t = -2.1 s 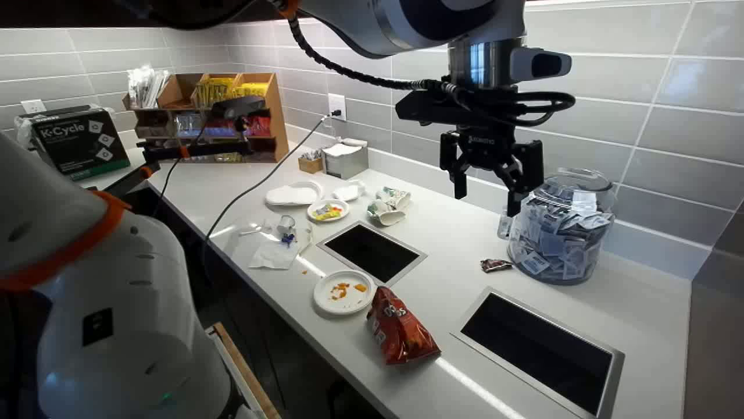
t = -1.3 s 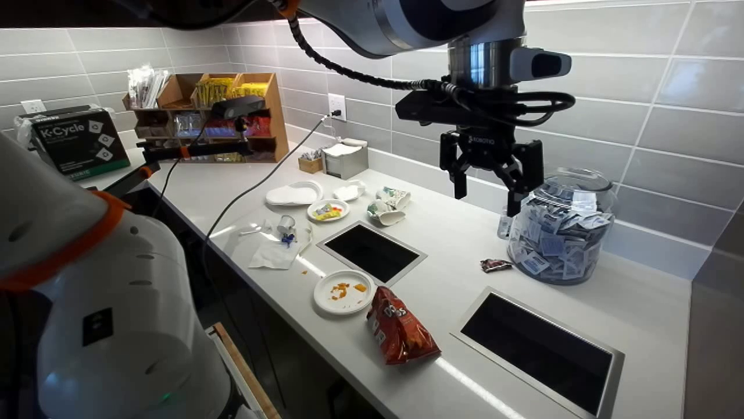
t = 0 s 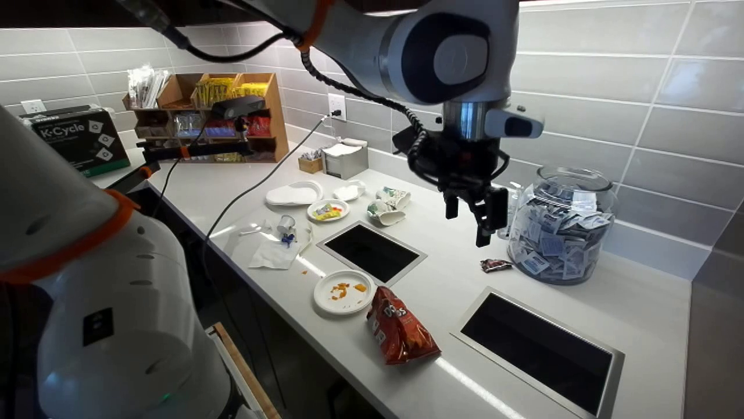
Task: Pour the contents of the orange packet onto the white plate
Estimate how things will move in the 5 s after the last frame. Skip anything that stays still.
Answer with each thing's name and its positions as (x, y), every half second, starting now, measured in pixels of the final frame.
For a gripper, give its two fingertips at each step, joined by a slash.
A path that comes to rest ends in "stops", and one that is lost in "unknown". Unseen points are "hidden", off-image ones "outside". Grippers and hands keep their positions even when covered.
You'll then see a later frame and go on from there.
orange chip packet: (401, 328) (401, 328) (401, 328) (401, 328) (401, 328) (401, 328) (401, 328) (401, 326) (401, 324) (401, 310) (402, 291)
gripper: (483, 245)/(453, 220) (446, 277)/(439, 248) (405, 301)/(414, 270) (400, 303)/(410, 272) (387, 310)/(399, 281) (391, 321)/(406, 291) (394, 324)/(411, 294) (398, 324)/(410, 304) (403, 318)/(405, 315) (407, 307)/(407, 307) (407, 283)/(407, 283)

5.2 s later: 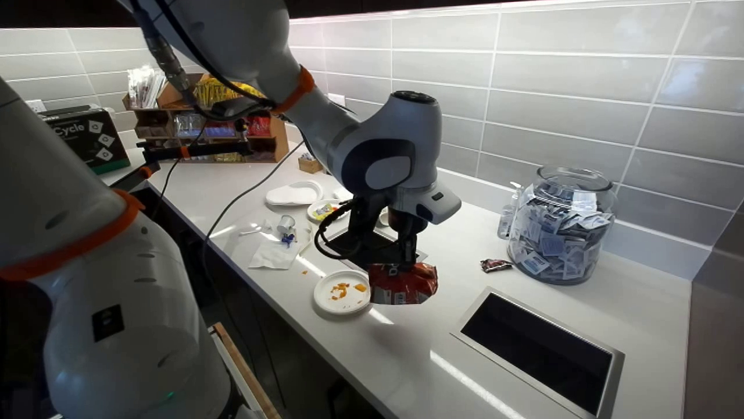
orange chip packet: (402, 284) (396, 267) (393, 264) (381, 258) (375, 247) (378, 233) (378, 225) (369, 226) (359, 218) stops
orange chips: hidden hidden hidden hidden hidden hidden (363, 282) (363, 282) (361, 283) (356, 287) (351, 290)
gripper: (405, 271)/(405, 271) (398, 253)/(397, 253) (394, 248)/(393, 248) (382, 243)/(382, 243) (373, 231)/(373, 231) (376, 208)/(376, 208) (376, 210)/(375, 210) (367, 211)/(367, 211) (353, 202)/(353, 202) stops

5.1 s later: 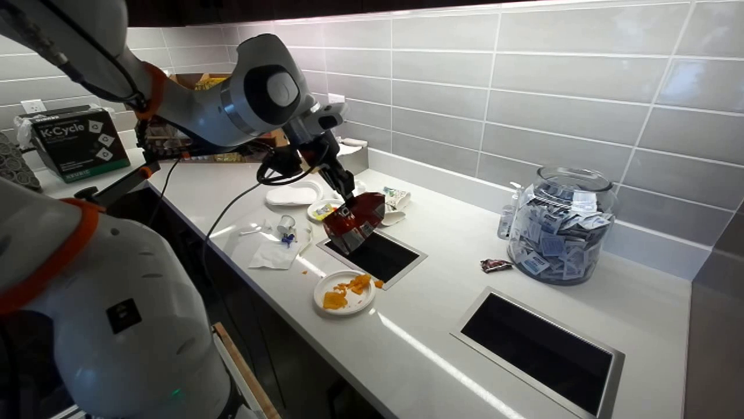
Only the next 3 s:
orange chip packet: (353, 221) (366, 247) (378, 274) (396, 289) (410, 306) (420, 316) (422, 318)
gripper: (354, 205)/(353, 205) (365, 228)/(365, 228) (379, 256)/(379, 256) (397, 271)/(397, 271) (412, 276)/(409, 274) (425, 272)/(407, 262) (423, 265)/(397, 251)

